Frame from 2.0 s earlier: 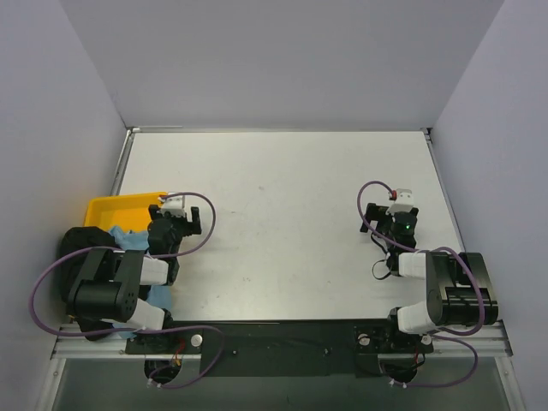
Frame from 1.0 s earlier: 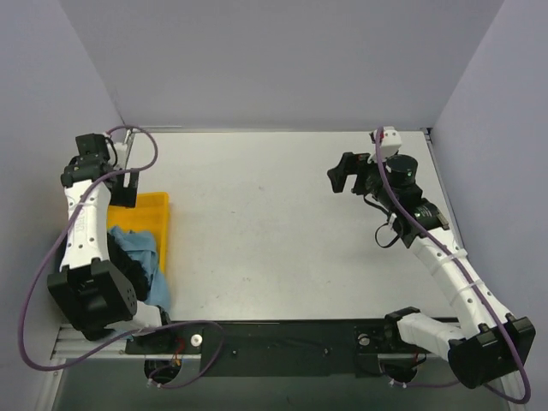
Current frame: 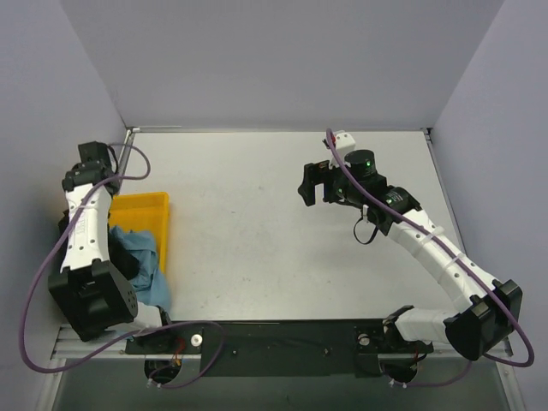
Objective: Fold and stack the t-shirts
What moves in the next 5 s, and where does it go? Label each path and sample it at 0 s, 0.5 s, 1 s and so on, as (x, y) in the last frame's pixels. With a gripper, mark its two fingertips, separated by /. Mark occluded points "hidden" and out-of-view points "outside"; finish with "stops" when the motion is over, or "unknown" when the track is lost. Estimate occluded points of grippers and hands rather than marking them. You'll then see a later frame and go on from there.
black t-shirt: (96, 261) (128, 189) (248, 215) (267, 227) (275, 230) (278, 230) (322, 198) (313, 195) (304, 216) (293, 212) (293, 212)
robot's left gripper: (83, 221)/(83, 221) (142, 118)/(142, 118) (295, 168)/(295, 168) (301, 183)/(311, 204) (219, 250)/(230, 264) (231, 267)/(232, 271) (198, 185)/(198, 185) (160, 149)/(160, 149) (181, 176)/(181, 176) (210, 211)/(210, 211) (211, 214)/(211, 214)
robot's right gripper: (298, 190)/(328, 180) (292, 182)/(321, 171) (345, 167)/(373, 174) (358, 212)/(381, 221) (300, 220)/(319, 219) (309, 215)/(312, 215) (391, 140)/(394, 141) (443, 135)/(446, 135) (405, 93)/(407, 93) (352, 153)/(380, 162) (326, 255)/(353, 257)

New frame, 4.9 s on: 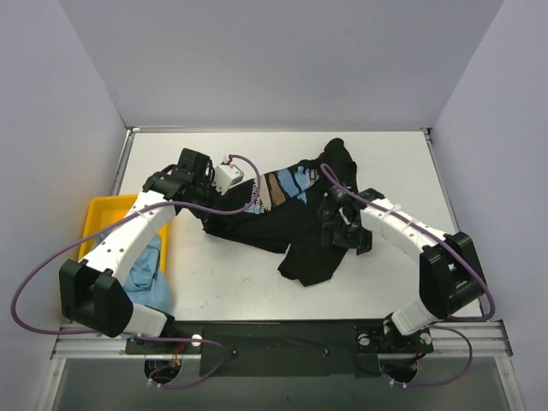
black t-shirt: (293, 212) (291, 212) (274, 197) (329, 195) (302, 213) (288, 231) (284, 211) (286, 205) stops
robot's left gripper: (212, 213)/(212, 213) (200, 215)/(200, 215) (176, 161)/(176, 161) (138, 127)/(138, 127) (118, 124)/(118, 124) (188, 151)/(188, 151) (205, 160)/(205, 160) (199, 132)/(211, 139) (185, 140)/(199, 150) (186, 244)/(189, 262) (193, 237)/(195, 245)
robot's right gripper: (329, 251)/(356, 253) (324, 265)/(327, 266) (383, 164)/(386, 165) (479, 136)/(482, 137) (495, 149)/(498, 149) (379, 123)/(382, 123) (354, 140)/(356, 141) (354, 111)/(366, 123) (373, 166)/(393, 179) (350, 279)/(372, 289) (349, 283)/(354, 285)

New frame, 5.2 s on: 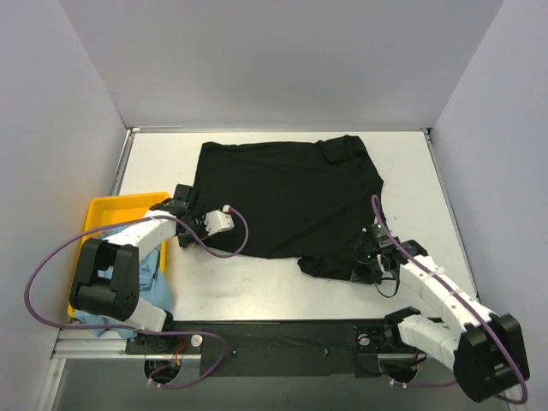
robot's left gripper: (193, 240)/(193, 240) (189, 223)/(189, 223) (197, 229)/(197, 229) (197, 229)/(197, 229) (192, 235)/(192, 235) (191, 230)/(191, 230) (195, 220)/(195, 220) (199, 205)/(199, 205) (185, 179)/(197, 189) (188, 198)/(197, 211) (200, 221)/(204, 236)
robot's right gripper: (350, 278)/(352, 279) (355, 248)/(357, 249) (351, 235)/(369, 239) (338, 275)/(355, 283) (341, 269)/(343, 271) (361, 219)/(363, 220) (340, 191)/(342, 191) (342, 178)/(344, 177) (338, 173)/(350, 172) (373, 205)/(392, 209) (359, 224)/(375, 228)

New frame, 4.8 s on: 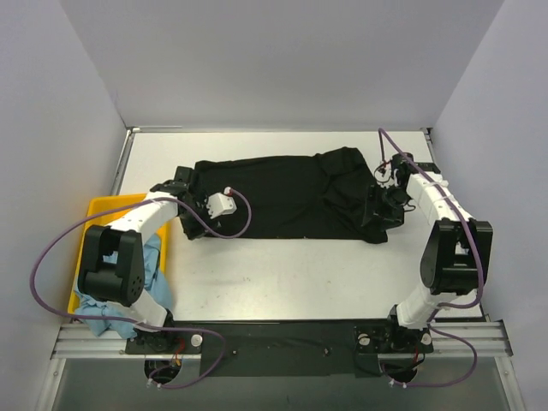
black t-shirt: (288, 198) (288, 199) (288, 202) (288, 203) (288, 203) (287, 216) (288, 233) (291, 236) stops
robot's left gripper: (196, 219)/(202, 237) (200, 230)/(200, 230) (193, 236)/(193, 236) (194, 238)/(194, 238) (193, 237)/(193, 237) (191, 250)/(191, 250) (187, 263)/(189, 273) (261, 199)/(265, 211) (324, 201)/(331, 209) (329, 209)/(335, 215) (331, 214)/(331, 214)
robot's right gripper: (362, 225)/(379, 229) (364, 229)/(366, 230) (378, 226)/(384, 228) (386, 228)/(401, 238) (372, 244)/(378, 250) (388, 255)/(389, 257) (392, 267)/(400, 284) (395, 212)/(408, 224) (370, 224)/(380, 232) (356, 230)/(365, 236) (359, 233)/(361, 234)

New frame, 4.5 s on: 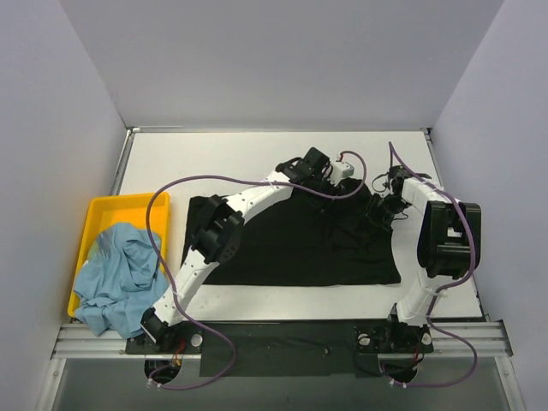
robot's left gripper: (329, 210)/(335, 216) (331, 214)/(331, 214) (309, 218)/(309, 218) (309, 221)/(309, 221) (309, 220)/(309, 220) (309, 220)/(309, 220) (309, 221)/(309, 221) (310, 220)/(310, 220) (317, 209)/(317, 209) (317, 220)/(317, 220) (318, 246)/(318, 246)
robot's right gripper: (357, 231)/(364, 236) (359, 233)/(361, 234) (335, 243)/(342, 244) (342, 226)/(356, 229) (340, 227)/(350, 230) (347, 233)/(354, 236) (347, 234)/(352, 236) (350, 228)/(351, 228) (364, 199)/(365, 200) (363, 215)/(365, 216) (362, 251)/(364, 252)

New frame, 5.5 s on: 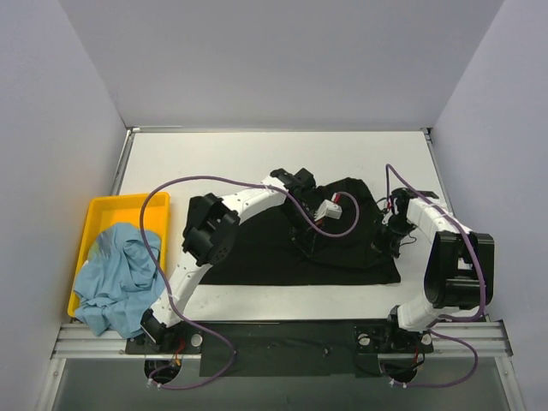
robot's left gripper: (311, 256)/(311, 256) (314, 246)/(313, 251) (310, 250)/(311, 254) (312, 252)/(313, 255) (314, 250)/(315, 255) (329, 242)/(331, 248) (331, 243)/(334, 249) (332, 246)/(332, 246) (327, 247)/(328, 250) (337, 241)/(337, 242) (333, 268)/(334, 269)
robot's right gripper: (365, 265)/(367, 266) (366, 261)/(375, 266) (355, 258)/(363, 263) (362, 264)/(364, 266) (371, 267)/(373, 268) (372, 262)/(378, 265) (366, 276)/(373, 280) (375, 279)/(377, 280) (379, 275)/(382, 277) (377, 237)/(379, 238) (367, 242)/(369, 243)

